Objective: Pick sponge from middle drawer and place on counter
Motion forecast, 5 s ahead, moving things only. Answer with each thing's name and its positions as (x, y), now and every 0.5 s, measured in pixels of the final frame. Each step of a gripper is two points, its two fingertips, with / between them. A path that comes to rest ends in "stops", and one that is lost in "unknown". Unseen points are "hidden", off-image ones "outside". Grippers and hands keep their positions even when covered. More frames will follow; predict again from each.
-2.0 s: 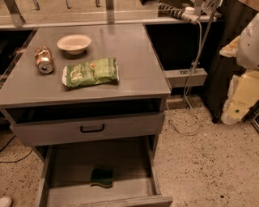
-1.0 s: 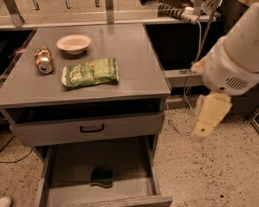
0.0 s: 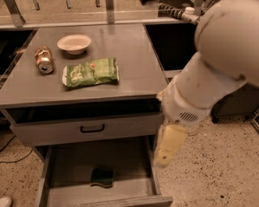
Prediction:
robot gripper: (159, 166)/(157, 96) (138, 176)/(141, 109) (118, 186)/(125, 123) (119, 190)/(129, 133) (119, 195)/(133, 144) (117, 194)/(131, 145) (110, 193)/(124, 147) (107, 194)/(121, 150) (106, 196)/(119, 152) (106, 196)/(118, 156) (103, 197)/(115, 157)

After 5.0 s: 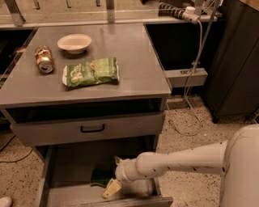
green sponge: (102, 178) (102, 178) (102, 178) (102, 178) (102, 178) (102, 178) (102, 178) (103, 177) (105, 175) (112, 174) (118, 170)
robot gripper: (103, 197)/(115, 157) (99, 192)/(109, 153) (96, 192)/(107, 154) (94, 194)/(106, 157) (93, 191)/(104, 162) (92, 185)/(101, 166) (93, 183)/(100, 167) (94, 182)/(102, 167) (96, 180)/(107, 166) (103, 179)/(116, 165) (109, 175)/(122, 161)

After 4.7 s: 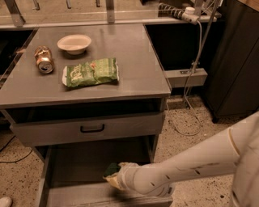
green sponge: (115, 173) (120, 168) (124, 163) (135, 154) (141, 149) (146, 143) (152, 133) (156, 126) (156, 115) (155, 100) (152, 86)
robot gripper: (106, 178)/(119, 165) (110, 173)/(124, 159) (115, 167)/(129, 154) (125, 158)/(140, 145) (131, 153)/(146, 139) (136, 148)/(151, 134) (141, 139)/(158, 123) (145, 132)/(163, 116) (146, 122)/(163, 106) (145, 108)/(163, 90) (141, 94)/(160, 75)

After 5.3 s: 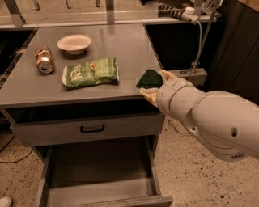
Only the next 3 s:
green sponge: (151, 82) (148, 72) (144, 66) (141, 65) (140, 66) (141, 62) (139, 62)
robot gripper: (140, 90)/(159, 72) (137, 80)/(155, 61) (133, 73)/(150, 55) (130, 72)/(146, 55) (129, 72)/(144, 56) (131, 68)/(147, 52) (129, 69)/(144, 52)

